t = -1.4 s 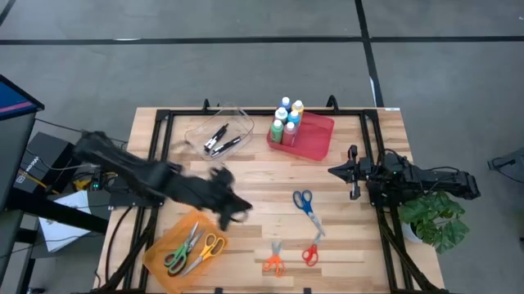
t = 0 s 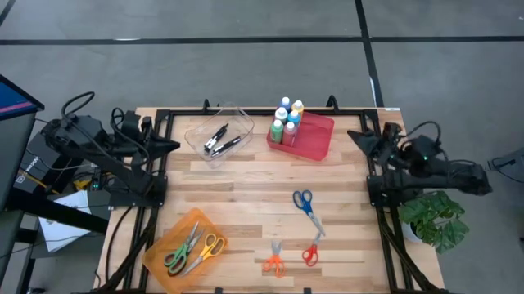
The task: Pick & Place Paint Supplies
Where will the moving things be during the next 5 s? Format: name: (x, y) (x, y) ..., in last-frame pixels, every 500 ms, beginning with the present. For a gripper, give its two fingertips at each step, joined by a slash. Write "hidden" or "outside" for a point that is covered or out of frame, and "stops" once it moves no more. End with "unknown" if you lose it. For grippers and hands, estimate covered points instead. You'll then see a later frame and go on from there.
red-handled scissors: (312, 252) (312, 252) (312, 252) (312, 252) hidden hidden (309, 250) (309, 250) hidden (304, 247) (292, 238)
robot's left gripper: (182, 146)/(182, 146) (183, 145)/(183, 146) (186, 147)/(186, 147) (190, 151)/(190, 151) stops
robot's right gripper: (349, 134)/(348, 133) (311, 186)/(310, 171) (316, 238)/(309, 227) (312, 262)/(305, 254) (312, 258)/(310, 254) (306, 256)/(305, 255) (299, 242)/(299, 242) (303, 250)/(301, 240) (307, 249)/(306, 242) (302, 239)/(302, 239) (296, 237)/(296, 237)

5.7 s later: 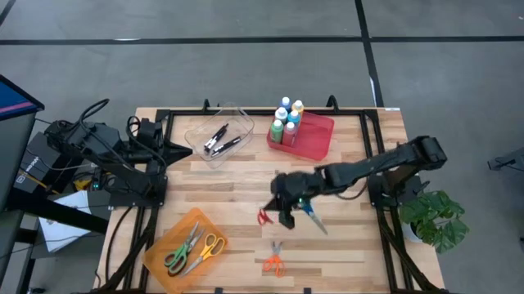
red-handled scissors: (263, 213) (244, 214) (224, 216) stops
robot's left gripper: (193, 151)/(193, 151) (197, 152)/(197, 154) (209, 158)/(211, 166) (213, 179)/(217, 187) (225, 176)/(230, 185) (228, 176)/(233, 185) (224, 177)/(229, 187) (216, 196)/(216, 207) (222, 204)/(218, 214) (233, 214)/(228, 222) (237, 215)/(232, 223)
robot's right gripper: (266, 211)/(266, 211) (260, 186)/(260, 186) (263, 191)/(263, 191) (280, 194)/(278, 191) (341, 204)/(315, 193) (408, 203)/(373, 190) (398, 207)/(364, 194) (297, 215)/(283, 205) (293, 229)/(286, 218) (299, 229)/(300, 218) (304, 231)/(307, 220)

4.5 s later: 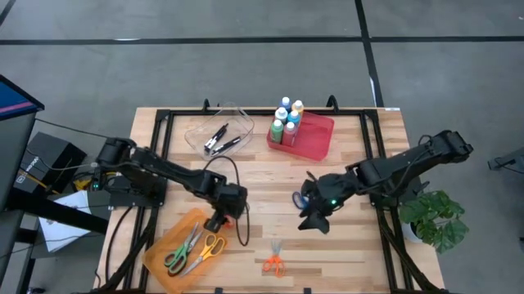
red-handled scissors: (224, 216) (226, 214) (227, 213) (228, 212) (224, 200) (219, 188) (214, 176) (174, 159) (168, 161) (189, 180) (192, 201)
robot's left gripper: (233, 214)/(228, 222) (237, 215)/(232, 223) (235, 215)/(232, 219) (235, 210)/(234, 210) (236, 203)/(236, 203) (237, 186)/(237, 186) (222, 168)/(222, 169) (175, 145)/(174, 145) (169, 143)/(169, 143) (205, 181)/(204, 181) (193, 189)/(193, 189)
robot's right gripper: (299, 229)/(300, 218) (304, 231)/(307, 220) (303, 231)/(306, 221) (302, 231)/(305, 220) (302, 231)/(305, 220) (299, 228)/(302, 217) (287, 209)/(289, 199) (279, 193)/(281, 183) stops

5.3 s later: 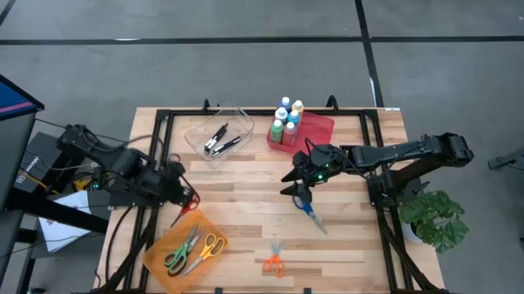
red-handled scissors: (187, 210) (186, 232) (189, 255) (192, 257) (195, 251) stops
robot's left gripper: (186, 199)/(186, 200) (185, 219)/(186, 219) (193, 238)/(193, 238) (194, 246)/(195, 247) (196, 239)/(203, 243) (229, 202)/(233, 206) (268, 210)/(268, 210) (278, 220)/(278, 220) (279, 246)/(279, 246) (269, 257)/(269, 257) (273, 267)/(273, 268)
robot's right gripper: (280, 193)/(282, 182) (281, 193)/(282, 183) (282, 195)/(282, 184) (282, 195)/(282, 184) (282, 197)/(282, 186) (291, 206)/(291, 195) (314, 229)/(313, 216) (325, 252)/(325, 237) (335, 263)/(337, 250) stops

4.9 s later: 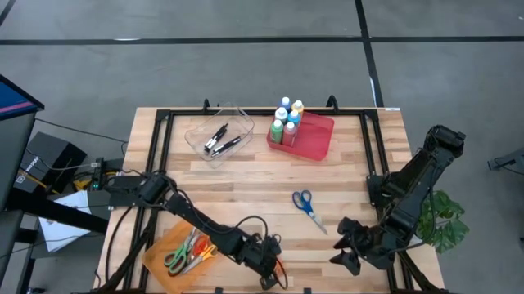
orange-handled scissors: (275, 260) (274, 258) (274, 257) (274, 257) (272, 253) (270, 249) (272, 233) (262, 196) (215, 163) (176, 156) (141, 155)
robot's left gripper: (274, 266)/(274, 267) (271, 257)/(273, 264) (269, 258)/(271, 264) (262, 250)/(263, 257) (259, 236)/(259, 239) (259, 236)/(259, 236) (262, 224)/(262, 224) (255, 190)/(255, 191) (228, 155)/(228, 155) (165, 137)/(164, 137) (157, 148)/(156, 148)
robot's right gripper: (332, 262)/(336, 249) (331, 262)/(334, 249) (331, 262)/(334, 249) (331, 262)/(334, 249) (331, 262)/(334, 249) (331, 262)/(334, 249) (322, 263)/(322, 250) (357, 171)/(351, 160) (371, 138)/(370, 138) (351, 161)/(351, 161) (337, 183)/(337, 183)

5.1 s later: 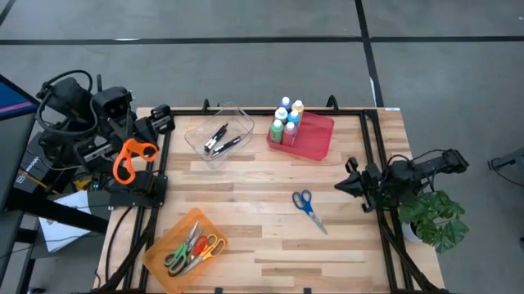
orange-handled scissors: (133, 155) (180, 172) (195, 198) (193, 216) (191, 234) stops
robot's left gripper: (157, 148)/(157, 149) (188, 165)/(188, 165) (184, 194)/(184, 194) (187, 247)/(187, 247) (185, 250)/(185, 250) (180, 246)/(184, 249) (207, 221)/(211, 223) (258, 185)/(258, 185) (253, 185)/(253, 185) (248, 180)/(248, 180) (246, 181)/(246, 181)
robot's right gripper: (336, 186)/(336, 186) (333, 189)/(333, 189) (333, 190)/(332, 189) (333, 190)/(332, 189) (333, 190)/(332, 189) (333, 190)/(332, 189) (333, 190)/(332, 189) (333, 190)/(332, 189) (338, 176)/(338, 176) (336, 166)/(337, 165) (325, 209)/(329, 203)

